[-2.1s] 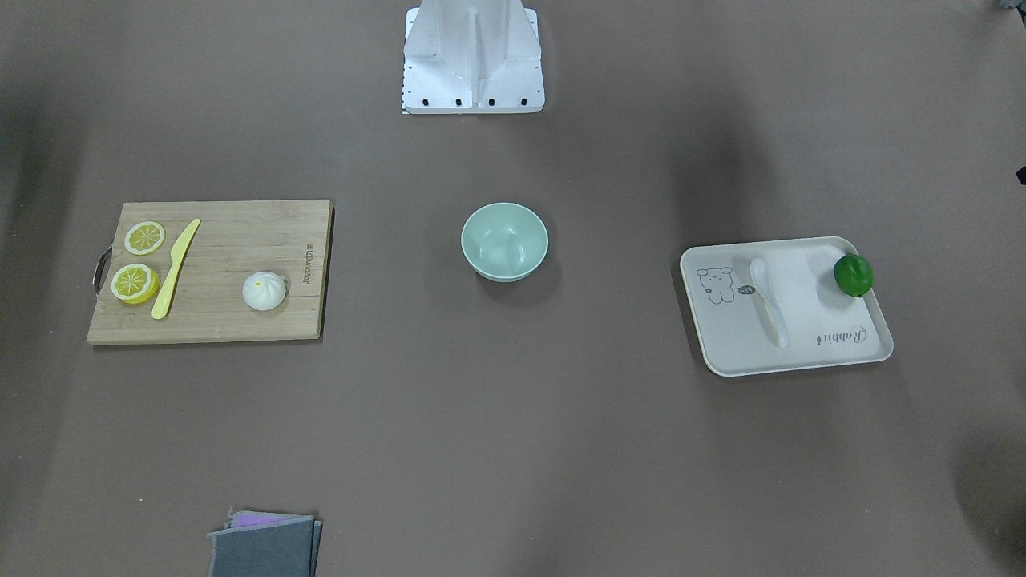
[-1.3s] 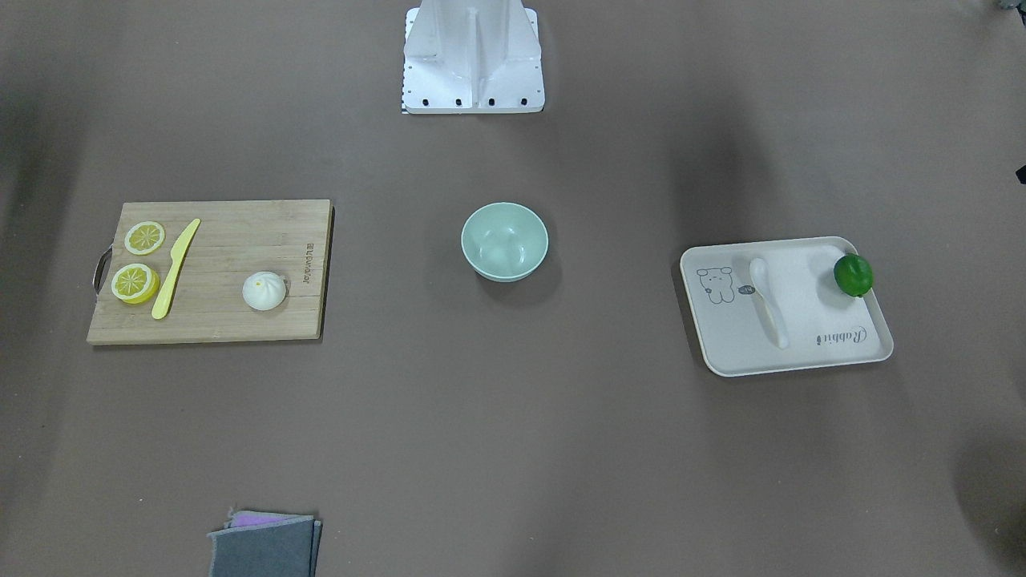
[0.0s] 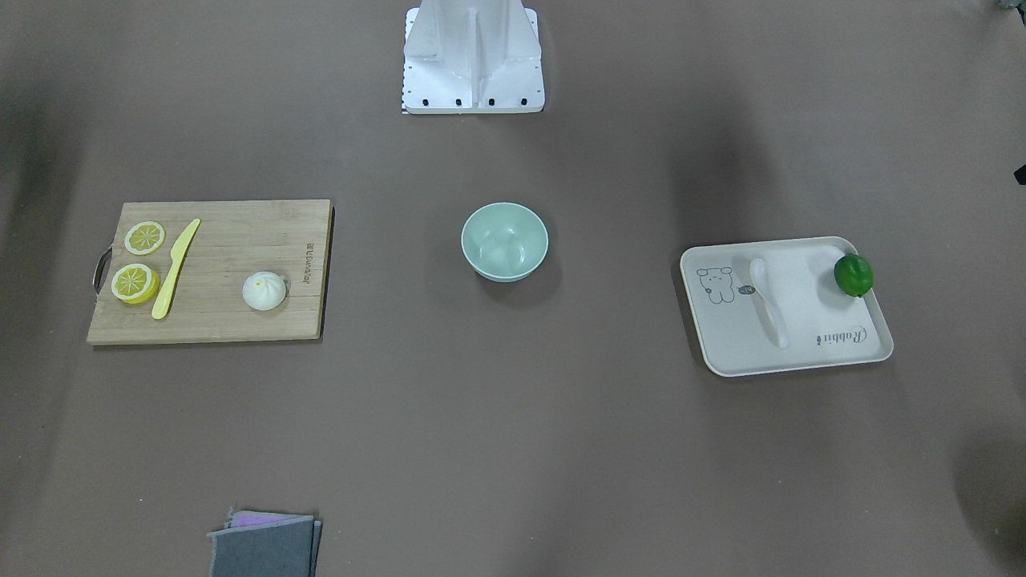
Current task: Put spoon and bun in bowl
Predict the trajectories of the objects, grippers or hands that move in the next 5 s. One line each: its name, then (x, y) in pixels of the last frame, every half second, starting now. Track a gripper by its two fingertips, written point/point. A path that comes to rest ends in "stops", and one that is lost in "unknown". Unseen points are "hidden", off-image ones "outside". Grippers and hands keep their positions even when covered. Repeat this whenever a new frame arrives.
white spoon: (769, 301) (769, 301) (769, 301) (769, 301) (769, 301) (769, 301) (769, 301) (736, 298) (702, 294) (627, 284) (535, 271)
robot's left gripper: outside/(1019, 181) outside/(1019, 182) outside/(1017, 181) outside/(985, 200) (906, 261)/(852, 261) (800, 294)/(753, 296) (790, 310)/(754, 311) (773, 314)/(763, 314) (732, 301)/(722, 300) (587, 280)/(578, 278) (519, 270)/(509, 268)
robot's right gripper: outside outside outside outside (117, 239)/(53, 249) (177, 251)/(115, 261) (201, 258)/(140, 266) (208, 258)/(147, 267) (220, 265)/(159, 273) (247, 282)/(188, 290) (269, 291)/(213, 299)

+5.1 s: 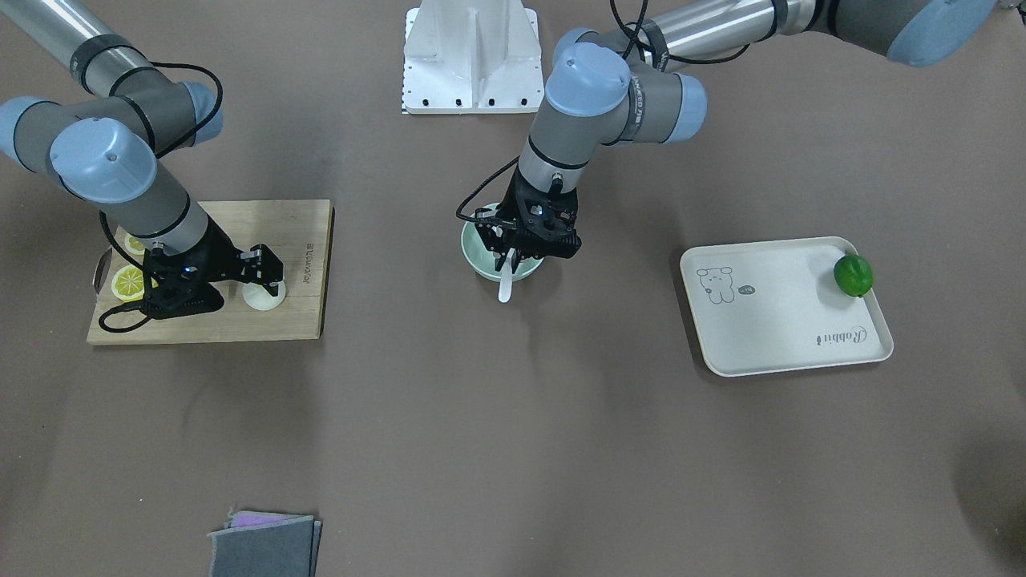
white bun: (265, 290) (265, 290) (315, 281) (404, 265) (492, 250) (503, 236) (494, 231) stops
robot's left gripper: (511, 271)/(501, 269) (512, 271)/(492, 267) (534, 270)/(477, 259) (632, 276)/(574, 258) (759, 272)/(700, 251) (792, 273)/(733, 254) (869, 276)/(807, 260) (972, 237)/(910, 223) outside/(975, 200) outside/(1008, 191) outside/(1002, 186)
robot's right gripper: (272, 292)/(218, 300) (272, 294)/(235, 300) (283, 295)/(271, 297) (406, 274)/(399, 274) (501, 246)/(495, 246) (479, 233)/(435, 234) (260, 261)/(200, 267) (4, 285)/outside outside outside outside

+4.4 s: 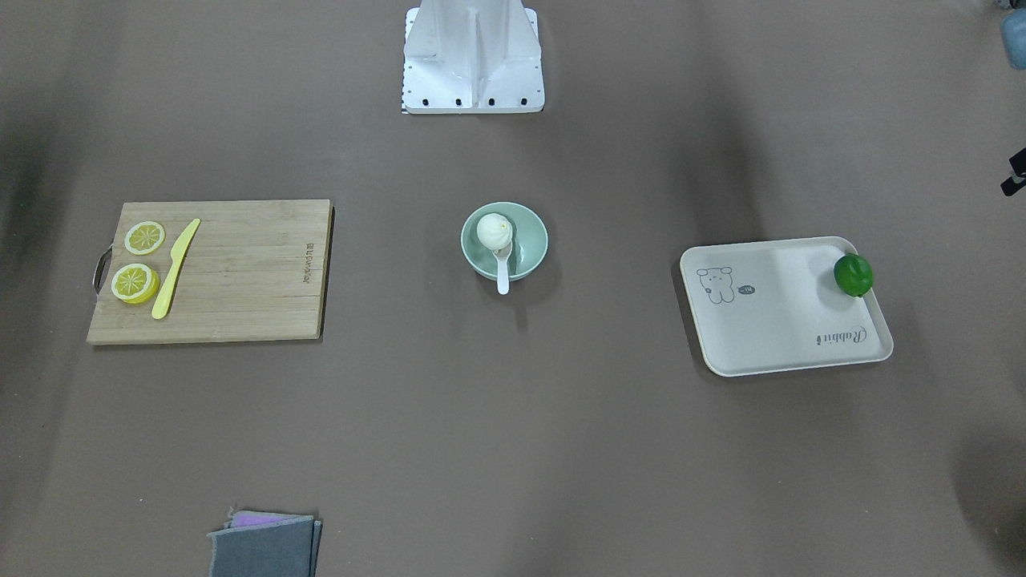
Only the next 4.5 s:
robot's left gripper: outside/(1006, 192) outside/(1006, 187) outside/(984, 178) outside/(993, 193) outside/(1004, 200) outside/(1020, 191) stops

